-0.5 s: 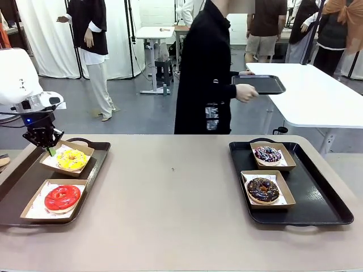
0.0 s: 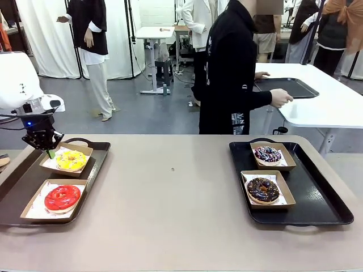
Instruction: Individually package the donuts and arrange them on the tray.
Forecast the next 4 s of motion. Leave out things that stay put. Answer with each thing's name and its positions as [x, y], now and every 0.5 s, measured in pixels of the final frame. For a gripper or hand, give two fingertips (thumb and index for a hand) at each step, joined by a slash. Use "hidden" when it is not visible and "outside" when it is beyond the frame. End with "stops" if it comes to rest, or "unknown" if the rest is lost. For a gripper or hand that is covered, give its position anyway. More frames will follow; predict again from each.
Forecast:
empty black tray: [286, 88] [295, 93] [304, 98] [310, 101] stops
hand on the left: [267, 77]/[271, 75] [275, 82]/[279, 80] [283, 87]/[288, 86] [288, 90]/[293, 89] stops
hand on the right: [293, 99]/[288, 102] [303, 104]/[302, 108] [313, 109]/[316, 113] [319, 112]/[325, 117] stops
robot's left gripper: [57, 157]/[46, 157] [56, 155]/[44, 155] [53, 150]/[28, 151] [52, 150]/[25, 151] [53, 150]/[26, 152] [50, 134]/[25, 142] outside outside outside

